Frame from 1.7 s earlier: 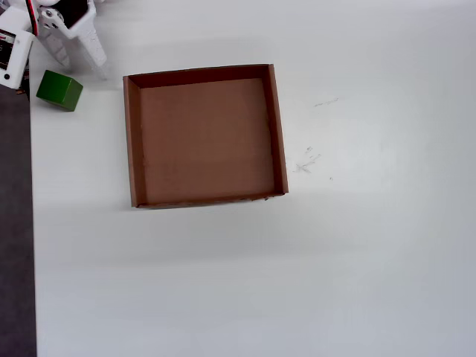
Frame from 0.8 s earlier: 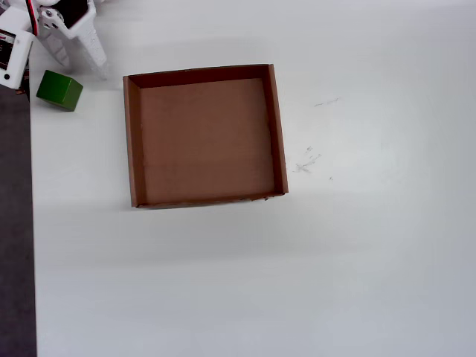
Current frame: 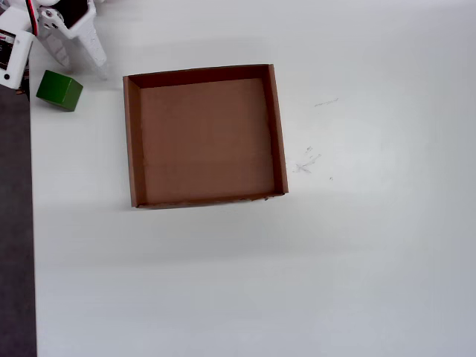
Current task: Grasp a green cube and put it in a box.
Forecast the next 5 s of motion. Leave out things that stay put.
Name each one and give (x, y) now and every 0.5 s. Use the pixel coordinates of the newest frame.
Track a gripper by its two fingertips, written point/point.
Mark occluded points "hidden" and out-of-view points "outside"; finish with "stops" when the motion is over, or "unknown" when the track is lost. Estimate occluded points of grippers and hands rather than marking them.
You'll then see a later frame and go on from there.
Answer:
green cube: (59, 91) (59, 91) (59, 91) (59, 91) (59, 91) (59, 91) (60, 91) (63, 92) (63, 92) (60, 97) (63, 106)
gripper: (70, 57)/(87, 69) (57, 50)/(73, 64) (32, 49)/(51, 70) (20, 66)/(42, 94) (31, 88)/(54, 115) (38, 90)/(60, 114) (41, 89)/(55, 105) (46, 90)/(59, 104) (46, 90)/(53, 97) (46, 93)/(51, 98) (42, 116)/(48, 121)

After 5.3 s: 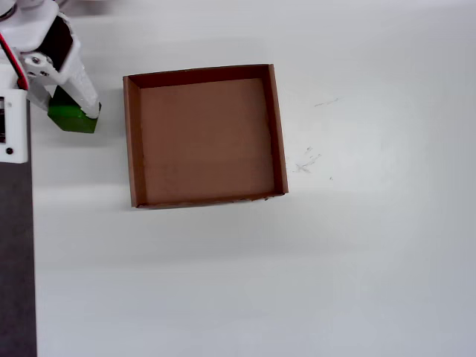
green cube: (74, 109) (150, 125) (186, 110) (182, 107) hidden (172, 110) stops
gripper: (58, 122)/(67, 125) (146, 142)/(155, 140) (194, 123)/(202, 118) (189, 111)/(196, 107) (183, 119)/(190, 115) (161, 131)/(179, 125) (40, 98)/(63, 102) (42, 34)/(60, 43) (56, 56)/(69, 68) (66, 56)/(79, 69) (67, 56)/(80, 69)

